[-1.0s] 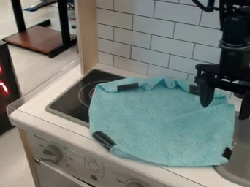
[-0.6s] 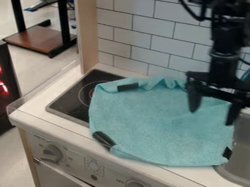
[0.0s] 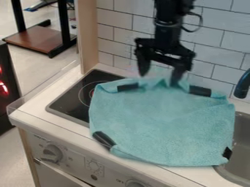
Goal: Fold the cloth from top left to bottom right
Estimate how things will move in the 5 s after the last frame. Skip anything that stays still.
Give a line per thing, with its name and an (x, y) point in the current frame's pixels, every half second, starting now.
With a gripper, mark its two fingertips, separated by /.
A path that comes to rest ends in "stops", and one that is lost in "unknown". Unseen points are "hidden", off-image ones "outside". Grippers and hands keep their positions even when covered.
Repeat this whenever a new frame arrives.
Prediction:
light blue cloth: (162, 121) (162, 121) (162, 121) (162, 121) (162, 121) (161, 120) (160, 119) (161, 120) (164, 123) (166, 126) (167, 127)
black robot gripper: (142, 77)/(172, 86) (121, 63)/(144, 78) (121, 70)/(142, 85) (118, 77)/(138, 91) (116, 82)/(134, 97) (115, 83)/(127, 92) (114, 84)/(120, 88) (126, 89)/(129, 91) (147, 97)/(150, 98) (164, 106)/(168, 106) (171, 116)/(175, 118)

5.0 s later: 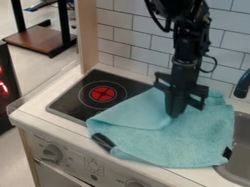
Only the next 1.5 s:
black robot gripper: (171, 116)/(175, 118) (171, 125)/(178, 128) (163, 117)/(183, 127) (164, 104)/(192, 117)

